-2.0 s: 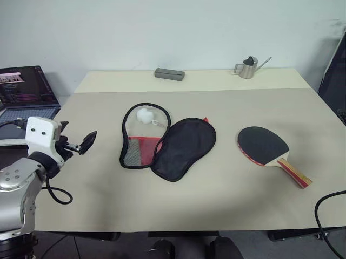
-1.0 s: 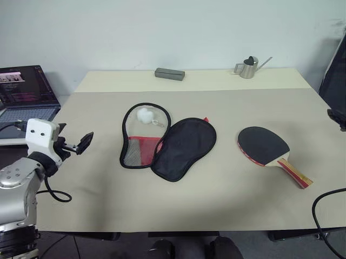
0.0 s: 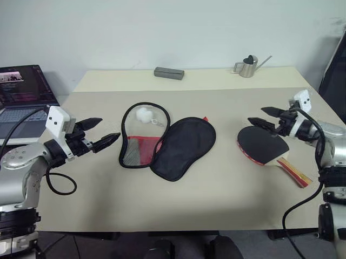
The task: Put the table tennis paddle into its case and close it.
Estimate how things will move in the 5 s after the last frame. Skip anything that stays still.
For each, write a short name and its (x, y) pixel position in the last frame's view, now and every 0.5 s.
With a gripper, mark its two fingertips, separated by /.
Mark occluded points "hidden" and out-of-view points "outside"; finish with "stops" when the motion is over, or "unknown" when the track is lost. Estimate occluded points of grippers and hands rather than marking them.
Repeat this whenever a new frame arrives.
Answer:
table tennis paddle: (269, 152) (269, 152) (269, 152) (267, 151) (264, 149) (263, 149) stops
left gripper: (121, 133)/(103, 119) (129, 142)/(118, 123) (130, 144)/(119, 124) (130, 146)/(119, 126) (130, 147)/(119, 128) (136, 154)/(126, 134) (140, 157)/(131, 137) (143, 157)/(133, 136) (144, 157)/(136, 137) stops
right gripper: (248, 119)/(261, 108) (224, 128)/(237, 120) (208, 134)/(222, 125) (208, 136)/(219, 128) (207, 136)/(214, 129) (210, 126)/(213, 122) (211, 121)/(212, 117) (209, 118)/(211, 116) (207, 118)/(209, 115) (207, 118)/(210, 114) (210, 114)/(218, 109)

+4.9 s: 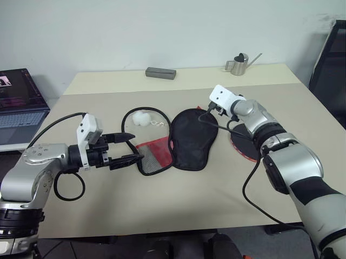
black and red paddle case: (170, 140) (170, 140) (170, 140) (170, 140) (170, 140) (170, 140) (172, 138) (174, 138) (174, 139) (178, 138) (179, 138)
left gripper: (144, 156)/(136, 136) (146, 156)/(138, 135) (148, 156)/(140, 135) (148, 156)/(142, 134) (148, 156)/(141, 134) (148, 158)/(141, 137) (148, 158)/(141, 137) (148, 158)/(141, 137) (148, 158)/(141, 137) (160, 153)/(153, 131) (188, 150)/(181, 127)
right gripper: (211, 111)/(218, 106) (209, 125)/(216, 120) (207, 140)/(215, 135) (202, 148)/(215, 143) (198, 147)/(208, 144) (206, 145)/(209, 143) (210, 140)/(212, 139) (208, 136)/(214, 134) (212, 132)/(227, 127) (242, 142)/(256, 129) (272, 160)/(288, 149)

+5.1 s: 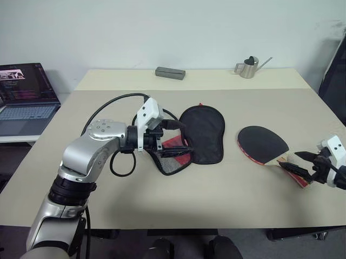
table tennis paddle: (268, 151) (268, 151) (266, 150) (262, 148) (243, 120) (209, 124) (204, 124) (200, 124) (198, 126) stops
left gripper: (194, 149)/(187, 126) (195, 149)/(187, 126) (183, 148)/(175, 125) (164, 145)/(156, 124) (152, 145)/(142, 124) (152, 147)/(143, 126) (153, 147)/(143, 126) (153, 148)/(144, 127) (154, 147)/(144, 127) (155, 151)/(147, 129) (159, 154)/(152, 130)
right gripper: (278, 163)/(294, 153) (276, 170)/(291, 160) (275, 168)/(288, 160) (275, 165)/(285, 160) (254, 140)/(265, 135) (217, 142)/(226, 139) (211, 141)/(219, 137) (206, 139)/(214, 136) (199, 137)/(213, 132) (222, 141)/(228, 138) (222, 146)/(224, 144)

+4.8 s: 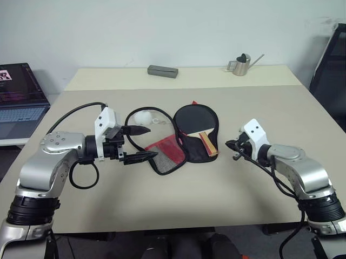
black and red paddle case: (175, 137) (175, 137) (175, 137) (175, 137) (176, 137) (178, 137) (178, 136) (186, 131) (198, 128) (201, 130) (199, 131)
left gripper: (158, 153)/(151, 130) (160, 154)/(153, 131) (161, 156)/(154, 133) (151, 152)/(142, 130) (140, 151)/(129, 133) (132, 151)/(119, 137) (143, 144)/(129, 132) (165, 134)/(152, 120) (191, 129)/(181, 115) (201, 137)/(192, 122) (180, 143)/(172, 125)
right gripper: (225, 144)/(228, 141) (217, 151)/(220, 148) (214, 152)/(216, 149) (218, 144)/(220, 143) (223, 136)/(224, 134) (227, 128)/(228, 127) (227, 128)/(228, 126) (231, 128)/(231, 127) (235, 130)/(235, 128) (234, 135)/(236, 130) (223, 136)/(231, 128)

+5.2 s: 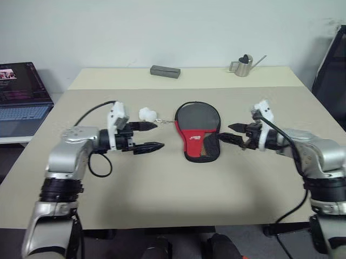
table tennis paddle: (199, 128) (199, 128) (195, 127) (194, 127) (194, 128) (194, 133) (196, 150) (194, 163) (193, 172) stops
black and red paddle case: (198, 131) (200, 131) (195, 131) (194, 131) (194, 132) (194, 137) (196, 155) (194, 170) (193, 178) (194, 181) (195, 180)
white zipper charm: (148, 114) (149, 114) (145, 115) (144, 115) (144, 115) (145, 115) (156, 120) (157, 129) (161, 133) stops
left gripper: (165, 145)/(158, 126) (157, 144)/(149, 124) (157, 142)/(149, 123) (153, 149)/(144, 130) (151, 180)/(145, 159) (144, 184)/(140, 159) (139, 191)/(138, 165) (142, 199)/(142, 171) (142, 202)/(144, 173) (143, 201)/(145, 173) (148, 200)/(149, 171)
right gripper: (216, 135)/(228, 126) (209, 134)/(222, 133) (203, 139)/(217, 136) (203, 137)/(209, 138) (201, 139)/(204, 139) (200, 144)/(203, 144) (203, 165)/(207, 165) (201, 180)/(204, 180) (201, 188)/(204, 188) (202, 191)/(207, 191) (211, 182)/(223, 179)

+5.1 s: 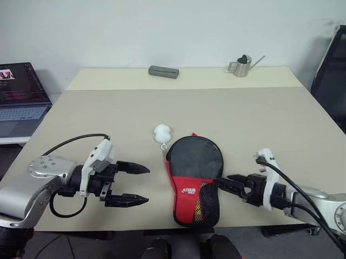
white zipper charm: (163, 134) (163, 134) (163, 134) (163, 134) (163, 134) (161, 134) (161, 134) (163, 135) (169, 131) (174, 126) (177, 125)
left gripper: (149, 200)/(150, 171) (145, 178)/(139, 157) (140, 162)/(127, 145) (146, 152)/(131, 138) (155, 142)/(139, 131) (170, 133)/(155, 125) (172, 139)/(158, 132) (168, 140)/(161, 136) (174, 135)/(167, 131) (179, 130)/(172, 126) (181, 128)/(175, 124)
right gripper: (213, 181)/(227, 176) (204, 178)/(214, 162) (188, 178)/(193, 155) (180, 176)/(186, 154) (180, 172)/(186, 151) (179, 171)/(185, 151) (177, 171)/(183, 151) (175, 171)/(182, 151) (174, 169)/(182, 150) stops

